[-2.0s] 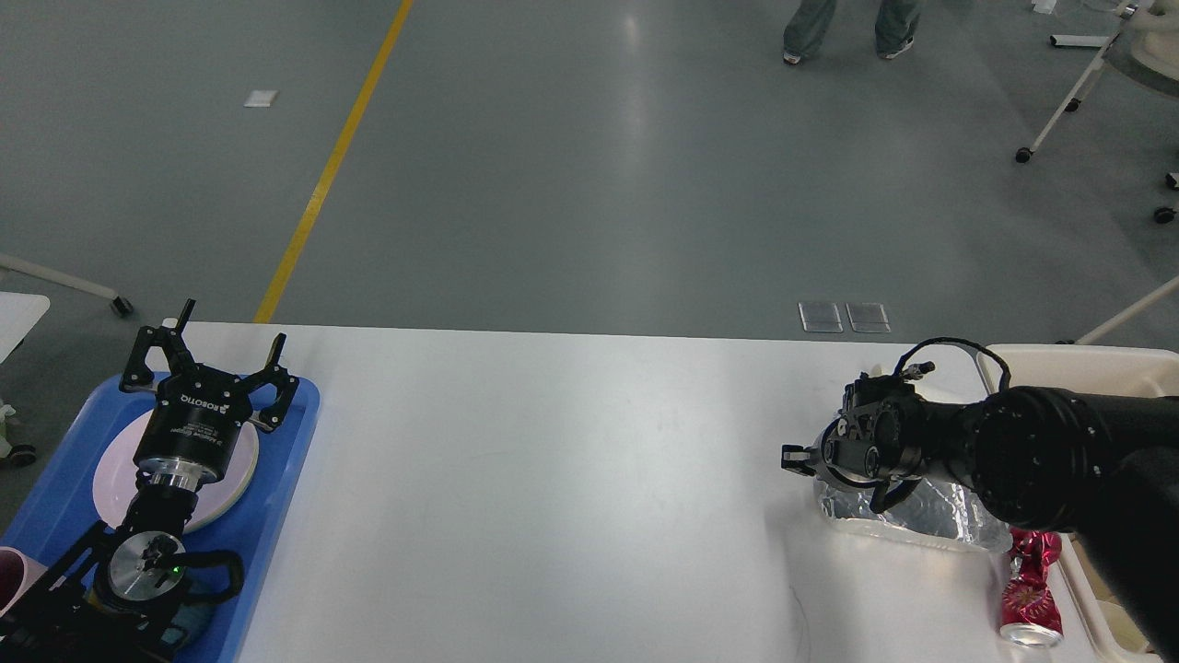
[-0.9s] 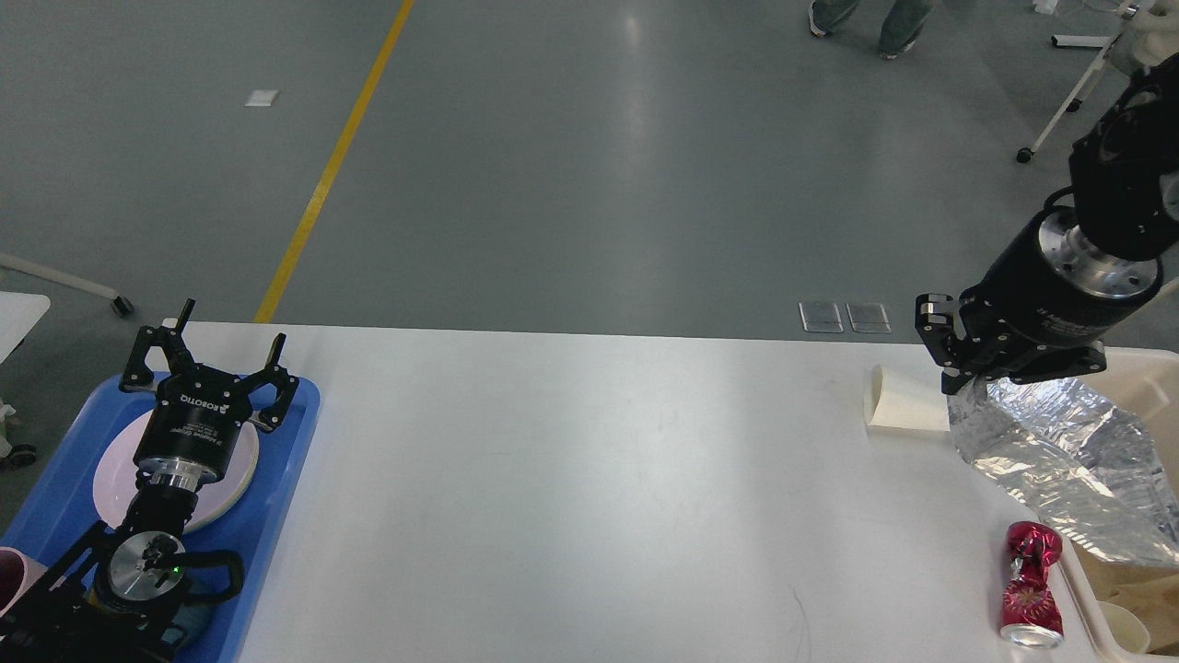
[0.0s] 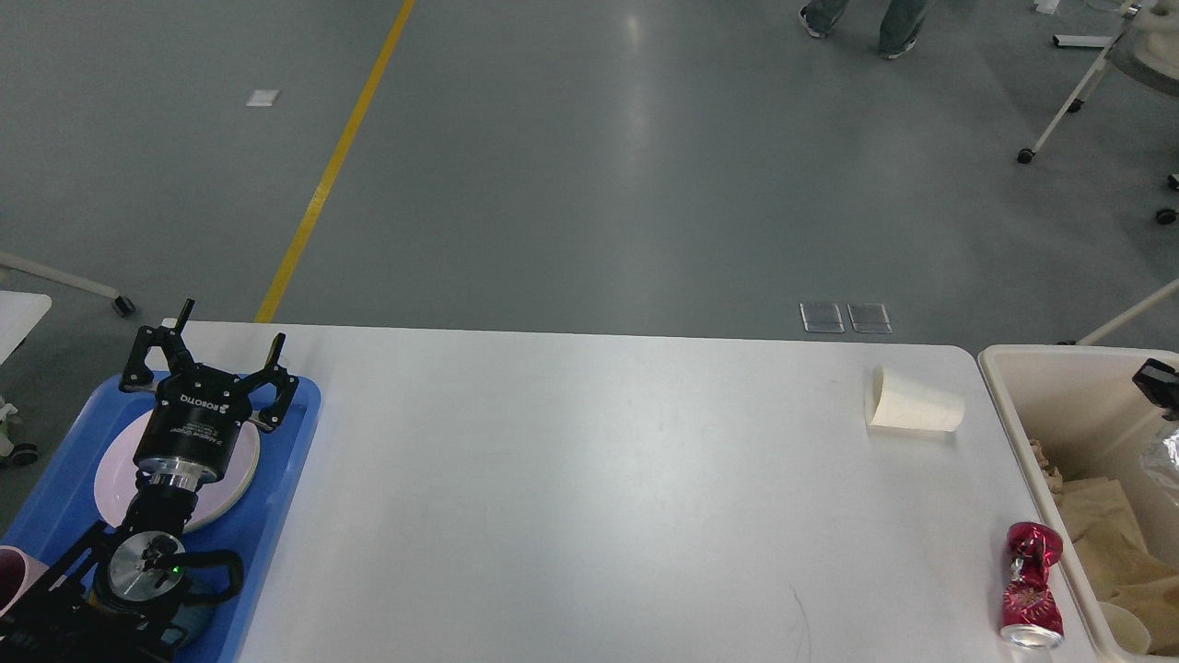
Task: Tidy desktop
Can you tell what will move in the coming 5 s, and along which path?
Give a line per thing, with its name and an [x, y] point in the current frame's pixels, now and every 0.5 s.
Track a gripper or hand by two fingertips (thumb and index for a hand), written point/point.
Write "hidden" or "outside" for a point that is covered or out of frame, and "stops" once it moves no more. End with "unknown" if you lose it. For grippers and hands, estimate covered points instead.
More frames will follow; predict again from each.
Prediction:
aluminum foil tray: [1172, 459] [1121, 532] [1106, 533] [1094, 524] [1087, 516] stops
robot's right gripper: [1169, 399]/[1169, 399] [1094, 466]/[1094, 466] [1068, 435]/[1145, 475] [1070, 434]/[1147, 476] [1018, 371]/[1099, 409] [949, 354]/[1057, 379] [969, 392]/[1083, 415] [1011, 522]/[1109, 557] [995, 569]/[1081, 601] [997, 562]/[1076, 591] [1033, 582]/[1033, 582]

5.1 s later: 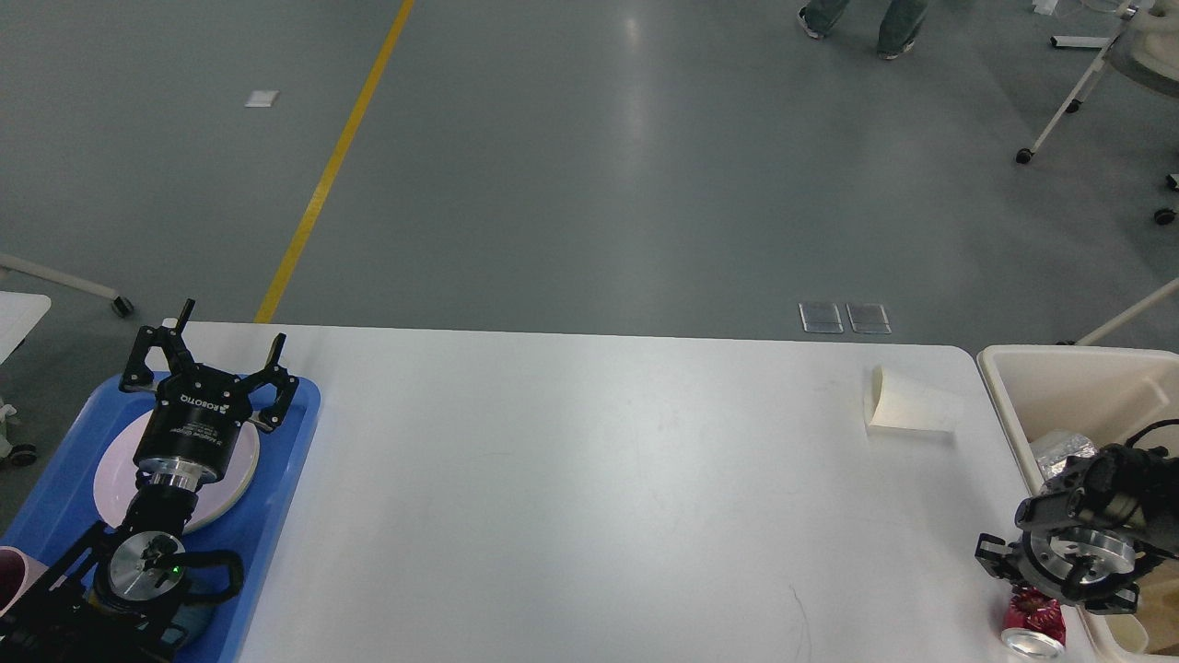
crushed red can: [1034, 597] [1024, 584] [1004, 457] [1125, 444] hidden [1162, 605] [1155, 611] [1149, 606] stops
robot's right gripper: [1030, 583]/[1030, 583] [1016, 563]/[1016, 563] [986, 437]/[986, 437] [1110, 420]/[1110, 420] outside outside [1160, 540]/outside [1146, 465]/outside [1007, 350]/[1099, 375] [861, 383]/[968, 388] [901, 372]/[1008, 388]

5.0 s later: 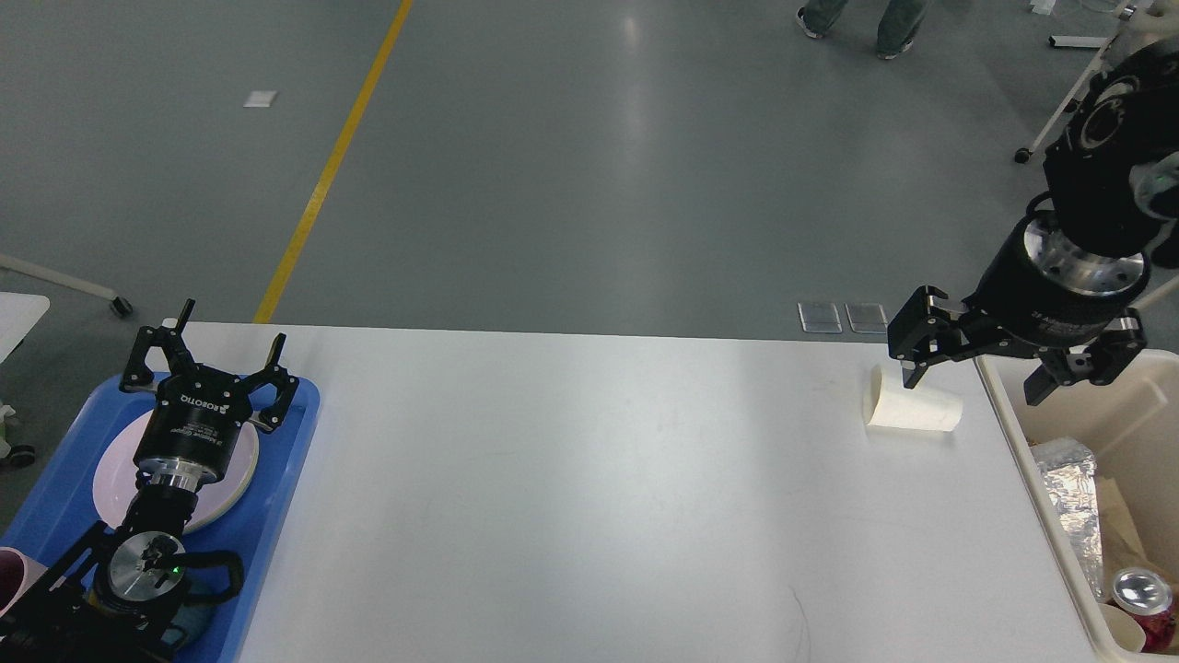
hand on the left: outside outside outside outside outside outside outside outside outside [88, 227]/[92, 223] [134, 262]/[137, 270]
hand on the right: outside outside outside outside outside outside outside outside [2, 190]/[2, 217] [104, 198]/[116, 221] [156, 206]/[162, 225]
robot's right gripper: [900, 372]/[1006, 390] [870, 314]/[907, 386] [897, 358]/[894, 425] [886, 360]/[888, 422] [892, 376]/[893, 430] [902, 366]/[901, 419] [902, 363]/[900, 416] [897, 373]/[895, 421] [895, 386]/[894, 414] [899, 398]/[899, 405] [898, 409]/[898, 409]

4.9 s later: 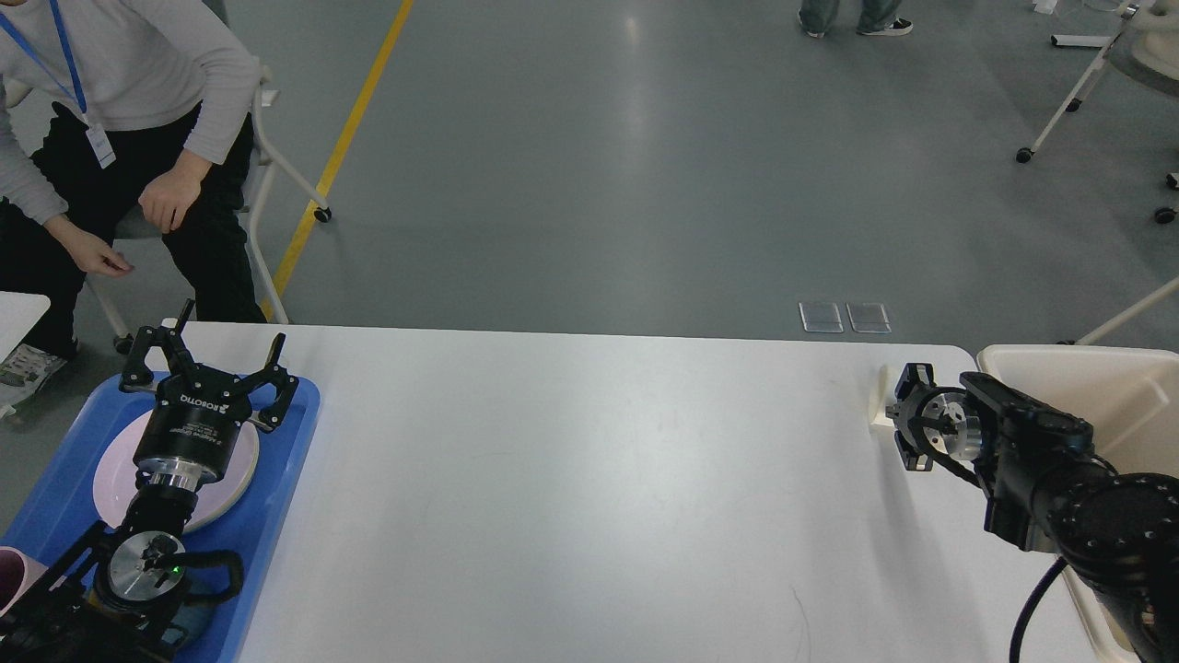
white paper cup: [916, 402] [919, 402] [917, 403] [917, 405] [906, 460] [883, 492] [867, 513] [858, 525] [858, 525] [853, 525] [847, 519]
hand on the left: [127, 263]/[131, 271] [174, 256]/[174, 265] [295, 254]/[291, 263] [365, 255]/[363, 268] [444, 278]/[439, 289] [468, 283]/[463, 294] [490, 287]/[485, 298] [445, 242]/[452, 262] outside outside outside
hand on the right: [140, 201]/[147, 219] [257, 238]/[254, 259] [578, 290]/[597, 301] [752, 319]/[793, 328] [847, 411]/[921, 425] [732, 384]/[779, 405] [593, 328]/[600, 356] [498, 286]/[481, 315] [407, 242]/[388, 264] [344, 212]/[318, 233] [268, 204]/[239, 226]
robot's right gripper: [899, 409]/[899, 409] [911, 370]/[926, 436] [872, 372]/[949, 403] [878, 350]/[988, 365] [898, 370]/[1018, 385] [894, 373]/[1007, 395] [890, 421]/[975, 429] [834, 494]/[892, 464] [829, 503]/[884, 473] [813, 518]/[866, 492] [830, 502]/[830, 502]

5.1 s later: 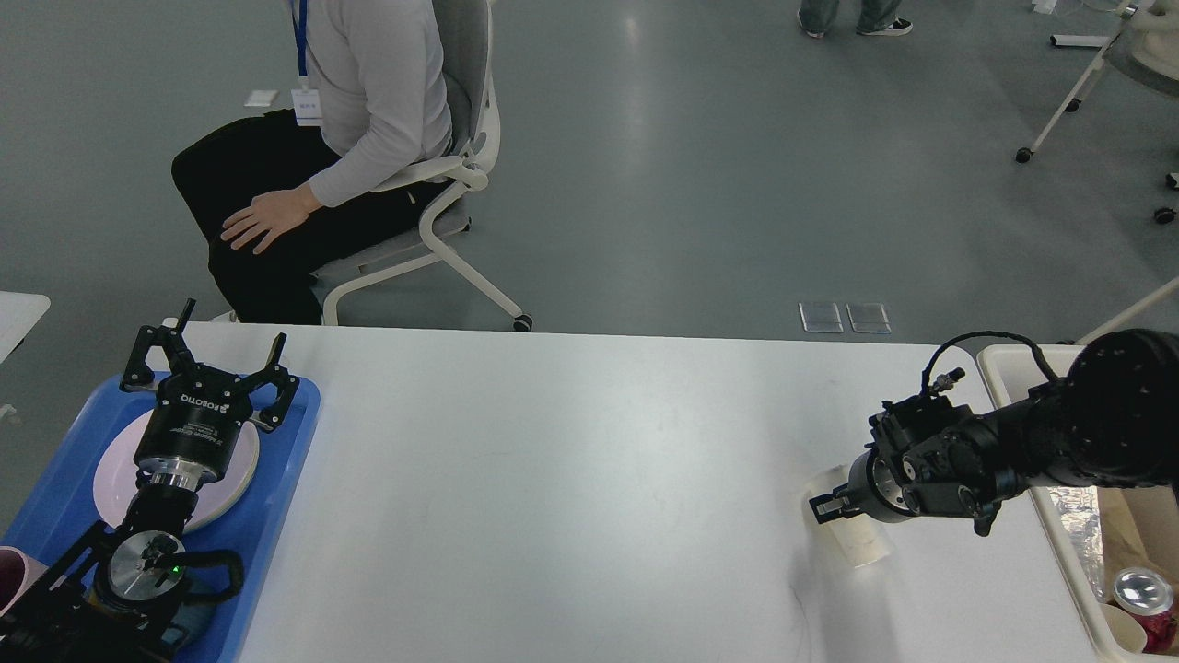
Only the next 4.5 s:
white paper cup: [846, 518] [885, 466] [982, 418] [1080, 399] [1148, 466] [1140, 536] [1138, 556] [1126, 543] [1126, 560] hidden
hand on the right: [252, 203]/[223, 225] [150, 215]/[122, 240] [46, 242]/[28, 272] [3, 257]/[1, 284] [1, 264]/[5, 286] [2, 250]/[9, 274] outside outside outside outside
robot's right gripper: [831, 496]/[831, 496] [839, 445]/[839, 445] [942, 389]/[942, 389] [1050, 361]/[1050, 361] [1148, 422]/[1148, 422] [1156, 504]/[1156, 504] [1131, 492]/outside [1131, 481]/outside [1155, 356]/[1155, 429] [1005, 260]/[944, 311]

